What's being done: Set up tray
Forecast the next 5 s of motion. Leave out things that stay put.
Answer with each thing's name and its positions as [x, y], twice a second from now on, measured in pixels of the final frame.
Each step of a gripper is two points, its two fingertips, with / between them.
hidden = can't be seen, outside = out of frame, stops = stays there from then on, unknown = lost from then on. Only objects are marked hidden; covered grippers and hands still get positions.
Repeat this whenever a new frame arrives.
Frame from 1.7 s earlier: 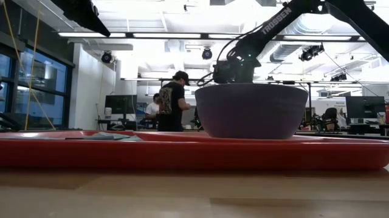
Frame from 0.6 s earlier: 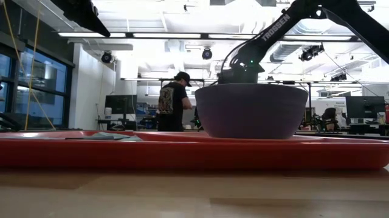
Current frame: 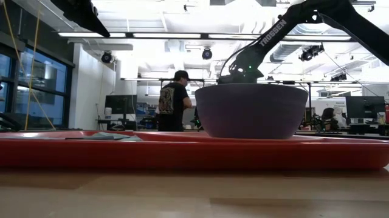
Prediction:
metal fork: hidden hidden hidden hidden hidden hidden [196, 39] [176, 33] [144, 54] [136, 78] [152, 69]
robot's left gripper: [108, 36]/[108, 35] [108, 36]/[108, 35] [108, 36]/[108, 35] [108, 36]/[108, 35] [108, 36]/[108, 35] [108, 36]/[108, 35] [109, 35]/[108, 34] [109, 34]/[108, 34] [109, 33]/[108, 33] [108, 32]/[107, 31] [125, 24]/[124, 22]
robot's right gripper: [246, 141]/[242, 143] [245, 142]/[243, 143] [243, 143]/[243, 143] [242, 140]/[242, 140] [238, 122]/[238, 122] [227, 88]/[227, 88] [203, 39]/[203, 39] [171, 5]/[171, 5] [154, 45]/[154, 45] [150, 96]/[150, 96] [154, 69]/[154, 69]

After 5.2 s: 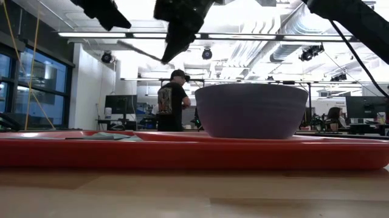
metal fork: [159, 60] [170, 64] [175, 65] [175, 65] [175, 65] [176, 65] [177, 63] [175, 63] [153, 66] [120, 65] [102, 76]
robot's left gripper: [129, 26]/[128, 24] [143, 27]/[141, 25] [143, 42]/[133, 30] [147, 62]/[138, 51] [150, 64]/[144, 55] [148, 63]/[147, 61] [148, 63]/[147, 61] [148, 62]/[147, 61] [135, 61]/[137, 61] [102, 61]/[105, 61] [80, 71]/[83, 70]
robot's right gripper: [162, 62]/[162, 62] [175, 66]/[175, 66] [181, 67]/[181, 67] [180, 66]/[180, 66] [179, 65]/[179, 65] [178, 65]/[178, 65] [178, 65]/[178, 65] [184, 38]/[184, 39] [227, 21]/[231, 22] [249, 26]/[253, 27] [253, 31]/[257, 31]

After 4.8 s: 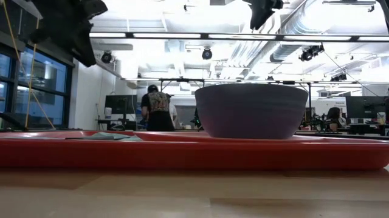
metal fork: [107, 68] [95, 88] [84, 107] [83, 117] [86, 128] [92, 134] [96, 135] stops
robot's left gripper: [92, 64]/[95, 63] [68, 81]/[72, 79] [56, 94]/[60, 93] [44, 105]/[48, 104] [44, 127]/[48, 126] [36, 131]/[46, 126] [74, 92]/[82, 89] [41, 83]/[47, 85] [47, 102]/[54, 105] [46, 111]/[60, 116] [40, 133]/[56, 136]

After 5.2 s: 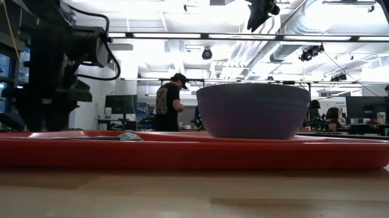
spoon with teal handle: hidden hidden hidden hidden [58, 97] [61, 91] [60, 113] [63, 123] [68, 130] [71, 130] [71, 120]
robot's left gripper: [39, 136]/[55, 139] [39, 142]/[53, 144] [45, 143]/[50, 144] [45, 139]/[47, 139] [74, 100]/[76, 99] [82, 96]/[84, 94] [78, 115]/[79, 114] [86, 140]/[87, 139] [95, 137]/[97, 136] [99, 134]/[101, 132] [93, 125]/[95, 124]

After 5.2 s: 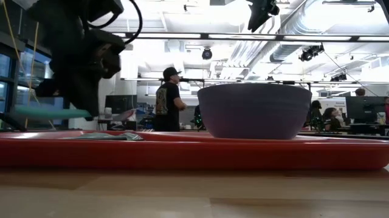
spoon with teal handle: [70, 114] [77, 113] [76, 127] [73, 134] [75, 135] [74, 135] [74, 135] [83, 136] stops
robot's left gripper: [93, 118]/[95, 116] [102, 116]/[104, 114] [101, 129]/[103, 127] [96, 141]/[99, 140] [97, 141]/[100, 140] [92, 142]/[94, 141] [86, 137]/[89, 136] [92, 135]/[107, 132] [101, 128]/[111, 126] [117, 116]/[118, 116] [126, 88]/[127, 87]
robot's right gripper: [248, 30]/[251, 31] [248, 30]/[251, 31] [248, 30]/[251, 31] [249, 30]/[252, 31] [249, 30]/[252, 31] [249, 30]/[252, 31] [249, 30]/[252, 31] [249, 30]/[252, 31] [249, 30]/[252, 31] [248, 30]/[252, 31] [238, 35]/[239, 40]

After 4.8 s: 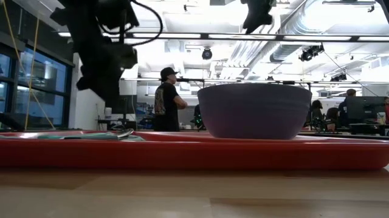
robot's left gripper: [118, 110]/[119, 109] [107, 61]/[107, 60] [100, 44]/[100, 43] [95, 35]/[95, 34] [91, 30]/[90, 29] [93, 22]/[92, 21] [94, 16]/[93, 14] stops
robot's right gripper: [243, 28]/[245, 33] [223, 45]/[223, 46] [186, 44]/[186, 44] [161, 66]/[161, 66] [147, 112]/[147, 112] [130, 95]/[130, 95] [137, 114]/[137, 114] [140, 114]/[140, 114] [132, 119]/[132, 119] [137, 126]/[137, 126] [136, 130]/[136, 130]

